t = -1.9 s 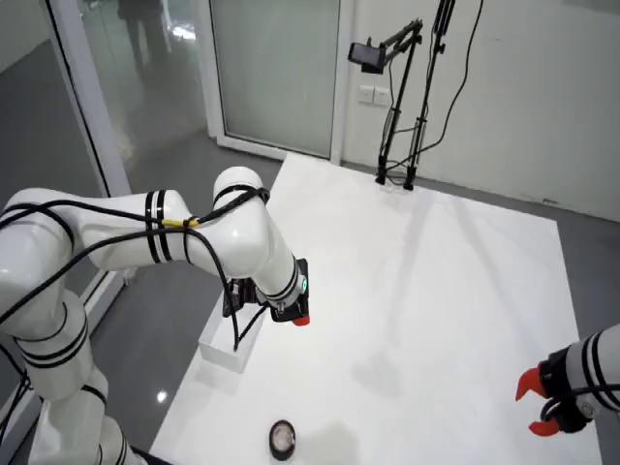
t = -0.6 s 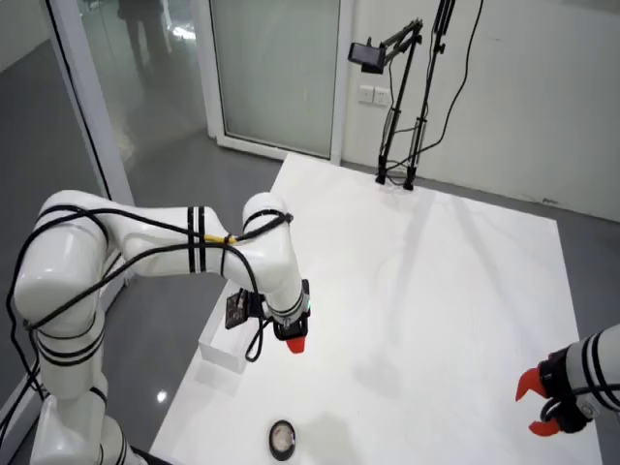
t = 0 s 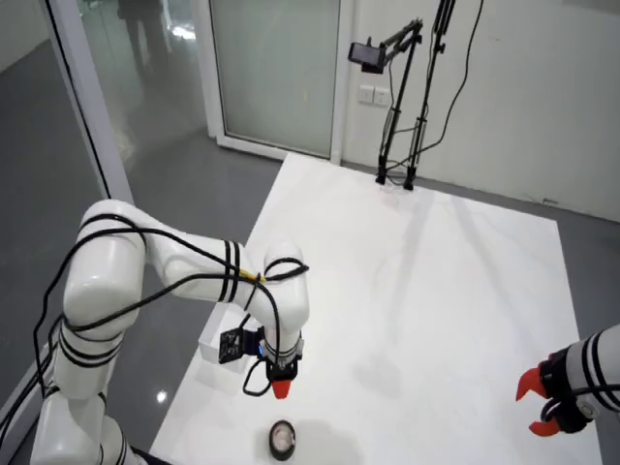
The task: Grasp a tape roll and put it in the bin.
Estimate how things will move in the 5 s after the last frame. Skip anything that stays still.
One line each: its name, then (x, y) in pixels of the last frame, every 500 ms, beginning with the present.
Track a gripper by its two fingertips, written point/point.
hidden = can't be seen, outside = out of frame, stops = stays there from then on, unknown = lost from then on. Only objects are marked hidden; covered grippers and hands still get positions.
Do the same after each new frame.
black tape roll: (282, 440) (282, 440) (282, 440) (282, 440) (282, 440) (284, 434) (288, 419) (281, 369) (260, 333) (240, 298) (233, 297)
gripper: (282, 361)/(281, 393) (282, 383)/(281, 415) (284, 396)/(283, 427) (285, 402)/(285, 432) (286, 408)/(286, 439) (287, 426)/(287, 427) (291, 411)/(291, 412) (283, 360)/(283, 361) (263, 317)/(263, 318) (239, 283)/(239, 283) (231, 281)/(231, 282)

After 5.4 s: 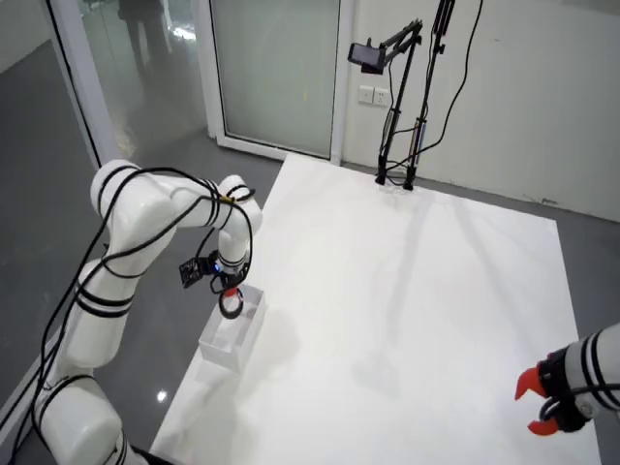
black tape roll: (231, 303) (229, 320) (230, 335) (234, 337) (234, 337) (234, 337) (234, 337) hidden hidden (234, 337) (234, 337)
gripper: (233, 294)/(233, 294) (236, 304)/(238, 313) (238, 304)/(240, 320) (246, 311)/(246, 312) (258, 287)/(258, 288) (279, 292)/(279, 293) (295, 337)/(295, 337) (296, 376)/(296, 376) (290, 389)/(290, 389) (286, 358)/(286, 359) (279, 317)/(279, 317)

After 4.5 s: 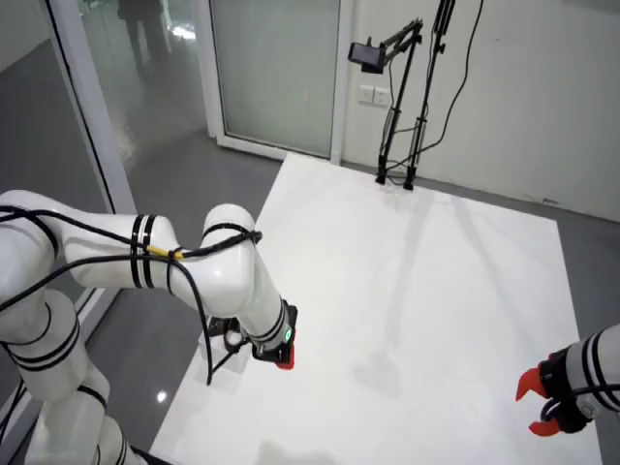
gripper: (286, 358)/(286, 359) (279, 317)/(279, 317) (283, 329)/(282, 330) (285, 340)/(285, 341) (280, 319)/(280, 319) (281, 321)/(280, 322) (284, 337)/(284, 337) (282, 325)/(281, 326) (280, 320)/(280, 321) (283, 332)/(283, 332) (282, 329)/(282, 329)

